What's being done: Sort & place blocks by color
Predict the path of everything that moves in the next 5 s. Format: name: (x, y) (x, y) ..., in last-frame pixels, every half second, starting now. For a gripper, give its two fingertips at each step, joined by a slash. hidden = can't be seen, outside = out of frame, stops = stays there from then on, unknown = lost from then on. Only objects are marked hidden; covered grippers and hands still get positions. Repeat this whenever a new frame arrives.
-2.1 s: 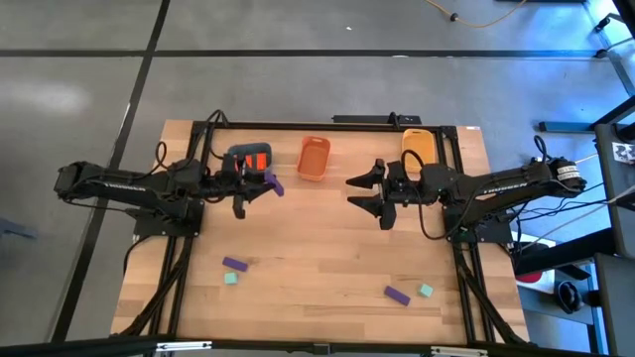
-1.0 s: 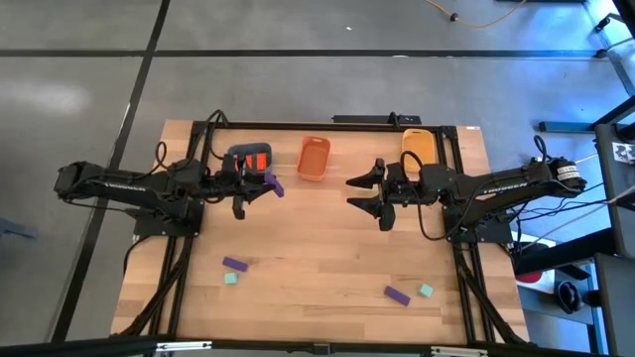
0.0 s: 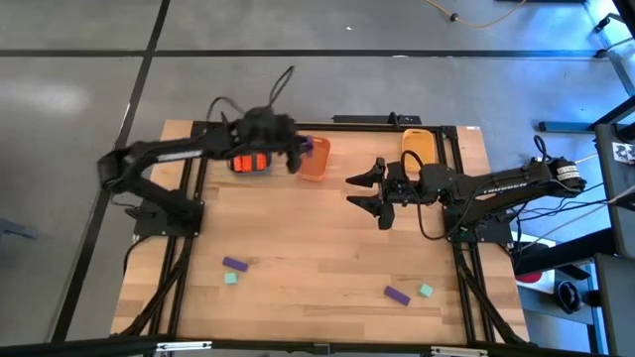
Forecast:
purple block: (308, 146) (313, 151) (311, 161) stops
robot's left gripper: (311, 142)/(313, 147) (315, 152)/(319, 156) (314, 159)/(318, 162) (311, 161)/(316, 165) (310, 140)/(315, 145) (304, 170)/(305, 177) (278, 207)/(275, 217) (278, 195)/(277, 205) (271, 188)/(270, 198) stops

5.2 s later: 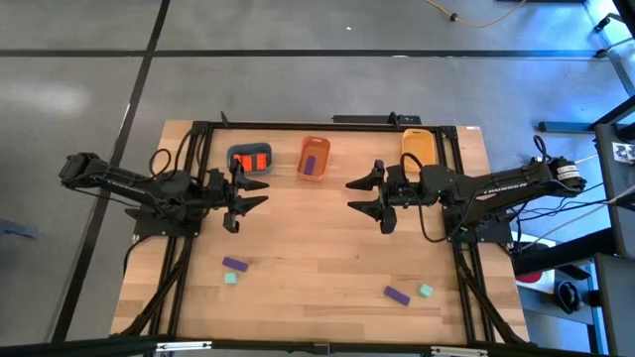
purple block: (397, 296) (397, 296) (397, 296) (397, 296) (397, 296) (397, 296) (398, 296) (366, 261) (332, 227) (310, 206) (310, 203)
robot's left gripper: (269, 186)/(268, 197) (269, 187)/(268, 197) (269, 187)/(268, 197) (269, 187)/(268, 197) (269, 187)/(268, 197) (269, 186)/(268, 197) (268, 183)/(268, 194) (267, 181)/(267, 192) (269, 184)/(269, 194) (278, 185)/(277, 196) (311, 193)/(311, 210)
robot's right gripper: (348, 204)/(346, 186) (348, 204)/(346, 186) (348, 205)/(345, 188) (364, 246)/(363, 230) (390, 302)/(401, 289) (393, 300)/(402, 285) (393, 297)/(400, 285) (382, 272)/(385, 266) (316, 225)/(317, 218) (307, 207)/(308, 200) (307, 200)/(308, 193)

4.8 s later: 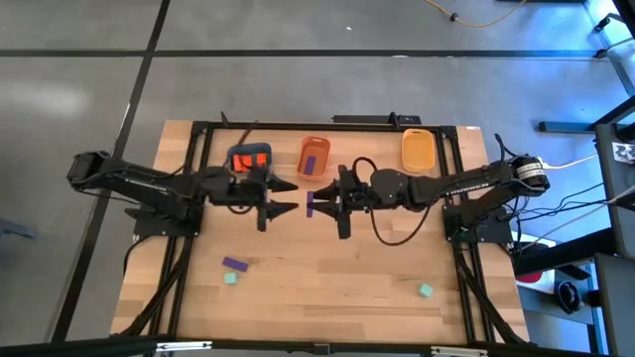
purple block: (310, 204) (310, 200) (307, 195) (293, 185) (279, 176) (275, 165) (291, 150) (316, 147) (319, 158) (319, 162) (319, 164)
robot's left gripper: (299, 188)/(299, 205) (319, 198)/(317, 215) (318, 199)/(318, 205) (304, 190)/(305, 196) (281, 175)/(282, 180) (280, 174)/(281, 180) (297, 150)/(299, 155) (318, 156)/(322, 158) (315, 163)/(319, 165) stops
robot's right gripper: (307, 204)/(308, 197) (307, 197)/(308, 190) (307, 196)/(307, 189) (311, 195)/(313, 179) (338, 199)/(344, 180) (343, 205)/(349, 189) (342, 198)/(347, 182) (342, 190)/(349, 175) stops

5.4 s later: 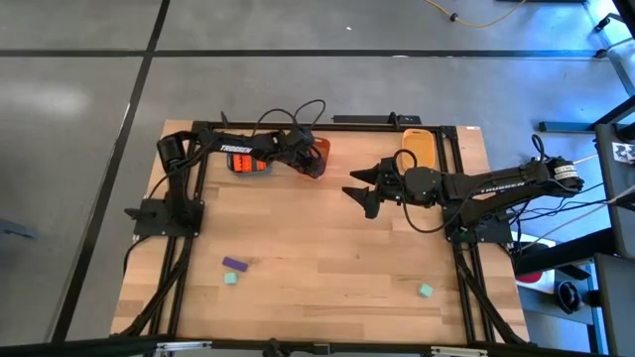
purple block: (235, 264) (235, 264) (235, 264) (235, 264) (235, 264) (235, 264) (235, 264) (235, 264) hidden hidden (270, 215)
robot's left gripper: (307, 161)/(316, 166) (310, 143)/(318, 150) (307, 158)/(310, 169) (281, 191)/(277, 207) (281, 195)/(279, 211) (281, 197)/(279, 212) (261, 225)/(257, 239) (247, 257)/(242, 271) (244, 259)/(239, 273) (244, 259)/(241, 267) (268, 227)/(268, 232)
robot's right gripper: (342, 188)/(350, 174) (343, 187)/(351, 172) (342, 188)/(350, 173) (342, 201)/(345, 183) (342, 202)/(345, 183) stops

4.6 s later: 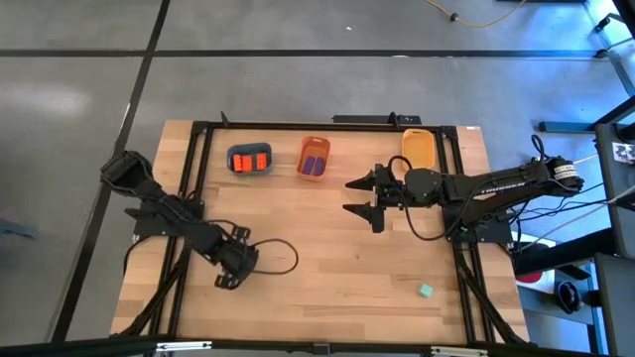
purple block: hidden (270, 215) (293, 184) (299, 184) (299, 186) (298, 188) (298, 191) (298, 192) (299, 190) (300, 189) (311, 190)
robot's left gripper: (245, 258)/(244, 264) (277, 212)/(278, 217) (299, 175)/(300, 181) (302, 176)/(302, 181) (302, 181)/(302, 186) (302, 185)/(301, 190) (301, 185)/(301, 190) (302, 186)/(301, 191) (301, 185)/(301, 190) (301, 183)/(301, 188) (321, 187)/(321, 193)
robot's right gripper: (343, 206)/(345, 186) (343, 206)/(345, 185) (343, 205)/(345, 185) (343, 205)/(345, 185) (343, 206)/(345, 185) (343, 206)/(345, 185) (343, 206)/(345, 186) (343, 207)/(345, 187) (343, 207)/(345, 188) (340, 209)/(342, 191) (312, 213)/(314, 193)

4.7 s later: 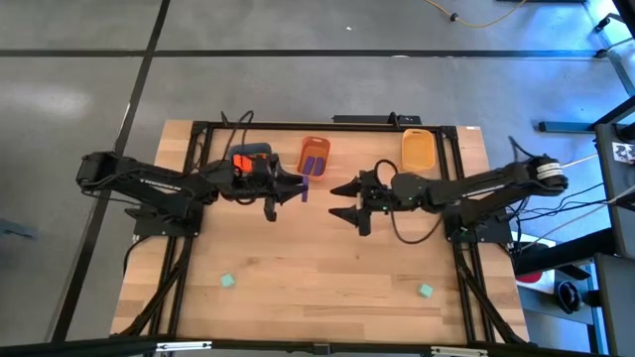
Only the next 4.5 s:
purple block: (305, 188) (315, 191) (318, 192) (322, 193) (340, 191) (354, 186) (347, 179) (333, 172) (318, 164) hidden
robot's left gripper: (308, 181)/(308, 187) (322, 185)/(321, 190) (321, 185)/(321, 190) (321, 183)/(321, 192) (294, 174)/(294, 186) (273, 173)/(272, 185) stops
robot's right gripper: (329, 211)/(330, 192) (310, 212)/(313, 193) (311, 205)/(312, 196) (312, 205)/(313, 199) (337, 202)/(338, 195) (349, 196)/(349, 190) (348, 195)/(349, 189) (345, 198)/(346, 192) (317, 181)/(320, 176) (308, 170)/(313, 168)

